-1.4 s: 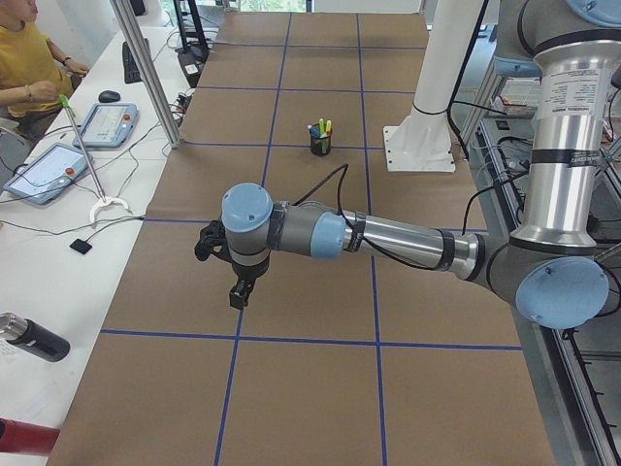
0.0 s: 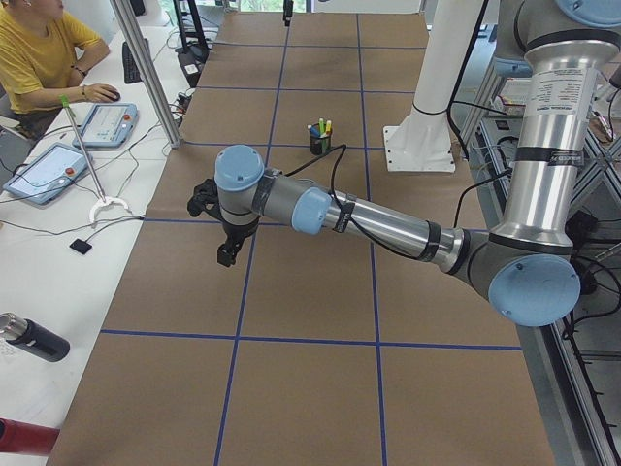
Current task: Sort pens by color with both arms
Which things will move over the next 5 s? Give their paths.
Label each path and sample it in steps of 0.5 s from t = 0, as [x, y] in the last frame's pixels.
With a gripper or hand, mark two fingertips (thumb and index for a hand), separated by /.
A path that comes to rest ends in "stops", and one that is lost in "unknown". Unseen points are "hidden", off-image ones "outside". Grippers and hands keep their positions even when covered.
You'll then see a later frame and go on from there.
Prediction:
blue marker pen: [316, 137] [316, 137] [316, 137] [316, 137] [316, 137] [316, 137] [316, 137] [316, 137] [311, 132] [297, 121] [283, 109]
robot's right gripper: [285, 37]/[284, 31] [285, 61]/[287, 52] [290, 98]/[294, 85] [297, 125]/[301, 110] [303, 130]/[304, 118] [308, 132]/[308, 124] [309, 132]/[309, 126] [310, 131]/[310, 127] [309, 126]/[309, 123] [300, 106]/[300, 103] [281, 91]/[281, 88]

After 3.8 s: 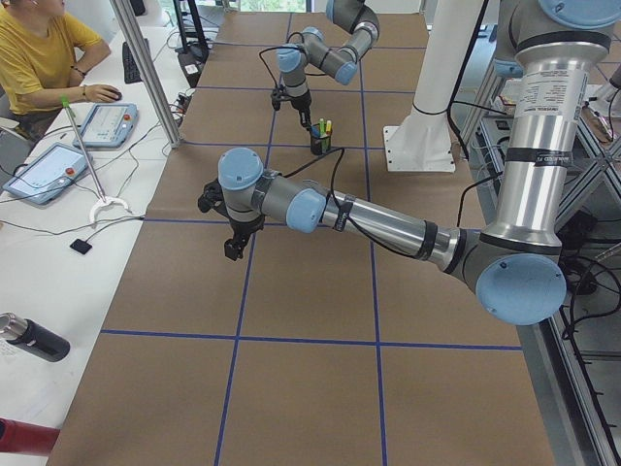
blue marker pen: [316, 137] [302, 125] [288, 114] [274, 102] [266, 111] [260, 121] [253, 131] hidden hidden hidden hidden
hand on the left: [68, 84]/[66, 91] [68, 84]/[66, 91] [68, 84]/[66, 91] [68, 84]/[66, 91] [65, 81]/[63, 88] [63, 78]/[59, 85] [60, 75]/[56, 82] [58, 72]/[54, 78] stops
robot's left gripper: [239, 255]/[258, 229] [239, 255]/[258, 230] [240, 255]/[259, 229] [241, 254]/[259, 228] [242, 254]/[261, 229] [243, 255]/[261, 229] [243, 254]/[261, 229] [242, 254]/[261, 228] [242, 234]/[256, 207] [257, 199]/[262, 173] [287, 154]/[287, 133]
robot's right gripper: [310, 130]/[310, 127] [306, 114]/[306, 111] [289, 94]/[289, 91] [269, 92]/[269, 90] [252, 106]/[253, 104] [243, 109]/[244, 107] [241, 114]/[244, 106] [242, 119]/[248, 107] [254, 116]/[261, 104] [266, 103]/[273, 91] [281, 85]/[284, 72]

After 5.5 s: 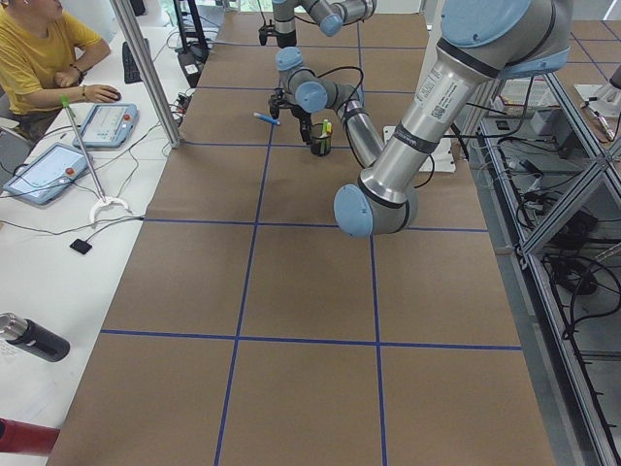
white marker with red cap: [321, 141] [321, 141] [321, 141] [321, 141] [321, 141] [321, 141] [320, 141] [318, 135] [317, 125] [315, 115] [290, 114]
hand on the left: [59, 71]/[54, 77] [60, 73]/[55, 79] [60, 74]/[55, 81] [60, 74]/[55, 81] [60, 75]/[55, 81] [60, 75]/[56, 82] [61, 75]/[56, 82] [62, 75]/[57, 83] [63, 76]/[59, 84] stops
robot's left gripper: [313, 144]/[314, 127] [321, 139]/[322, 129] [323, 138]/[324, 128] [325, 138]/[326, 130] [327, 137]/[328, 131] [326, 138]/[327, 131] [327, 137]/[327, 133] [327, 134]/[328, 130] [329, 125]/[330, 122] [327, 111]/[328, 107] [310, 106]/[311, 101]

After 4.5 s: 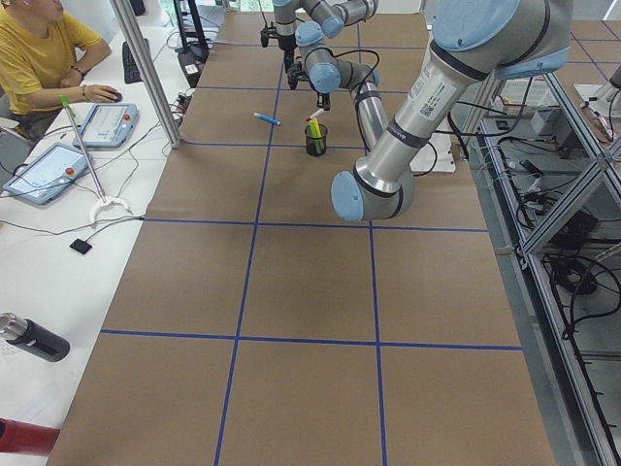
white marker with red cap: [315, 115] [290, 114] [264, 113] [251, 117] [252, 125] stops
robot's left gripper: [327, 111]/[328, 107] [309, 106]/[310, 102] [276, 115]/[277, 111] [256, 116]/[257, 112] [254, 118]/[255, 113] [253, 123]/[259, 107] [256, 130]/[263, 111] [258, 136]/[264, 116] [264, 150]/[274, 130] [264, 157]/[276, 137] [265, 158]/[277, 138]
robot's right gripper: [291, 80]/[292, 67] [291, 80]/[292, 67] [291, 80]/[292, 67] [291, 80]/[292, 67] [291, 80]/[292, 67] [291, 79]/[292, 67] [289, 79]/[290, 67] [290, 84]/[293, 73] [295, 94]/[299, 83] [297, 107]/[298, 99] [300, 114]/[298, 109]

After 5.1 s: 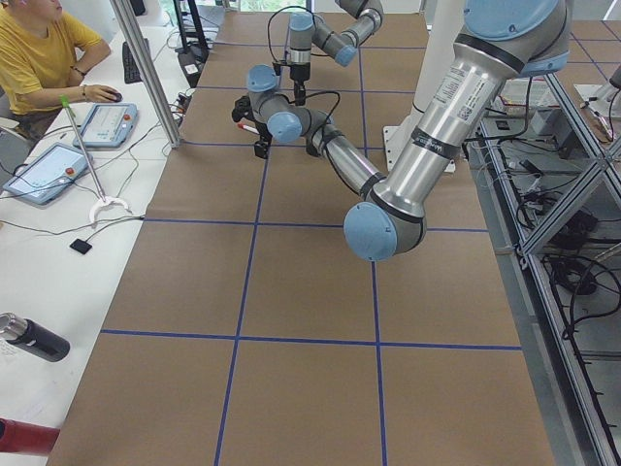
robot's right gripper: [300, 115]/[298, 110] [307, 120]/[304, 117] [307, 126]/[304, 122] [309, 126]/[307, 124] [310, 126]/[308, 124] [310, 126]/[308, 125] [308, 125]/[307, 124] [304, 118]/[302, 117] [299, 97]/[298, 96] [282, 82]/[282, 82] [262, 93]/[263, 92]

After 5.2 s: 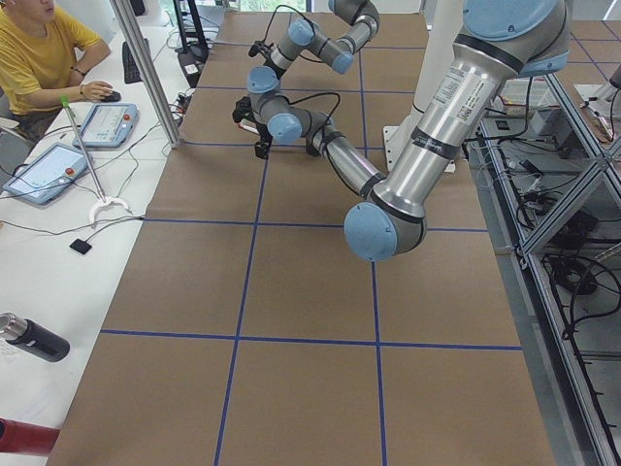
green highlighter pen: hidden [231, 126] [235, 135] [242, 150] stops
hand on the left: [68, 84]/[66, 90] [68, 84]/[66, 90] [68, 84]/[66, 90] [68, 84]/[66, 90] [68, 84]/[66, 90] [52, 47]/[44, 53] [32, 3]/[18, 9] [32, 4]/[21, 6] [31, 5]/[24, 4] [46, 23]/[40, 25] [62, 42]/[57, 48]
robot's left gripper: [265, 158]/[277, 139] [264, 163]/[278, 145] [265, 163]/[279, 144] [265, 164]/[279, 145] [267, 159]/[278, 139] [274, 141]/[278, 120] [291, 118]/[291, 99] [300, 116]/[301, 101] [302, 119]/[304, 106] [305, 126]/[306, 117] [307, 127]/[308, 120]
robot's right gripper: [250, 100]/[252, 98] [234, 114]/[236, 112] [239, 125]/[242, 122] [238, 129]/[247, 118] [231, 119]/[241, 109] [235, 95]/[242, 86] [245, 75]/[249, 68] [250, 65]/[253, 59] stops

